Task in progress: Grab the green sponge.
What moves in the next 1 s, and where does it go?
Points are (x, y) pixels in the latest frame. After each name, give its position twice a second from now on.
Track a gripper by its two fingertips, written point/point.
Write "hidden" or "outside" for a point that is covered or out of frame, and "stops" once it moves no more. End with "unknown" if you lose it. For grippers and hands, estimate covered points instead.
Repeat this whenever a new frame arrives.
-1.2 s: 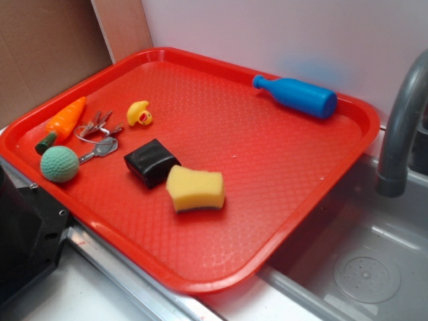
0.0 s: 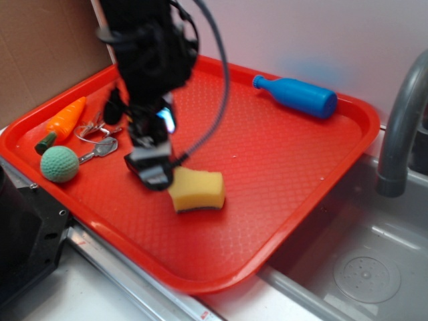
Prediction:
yellow sponge with dark green pad: (196, 190) (186, 193) (164, 156)
black box: (152, 162) hidden (134, 166)
robot's right gripper: (174, 141)/(171, 182) (193, 188)/(188, 229) (154, 187)/(154, 211)

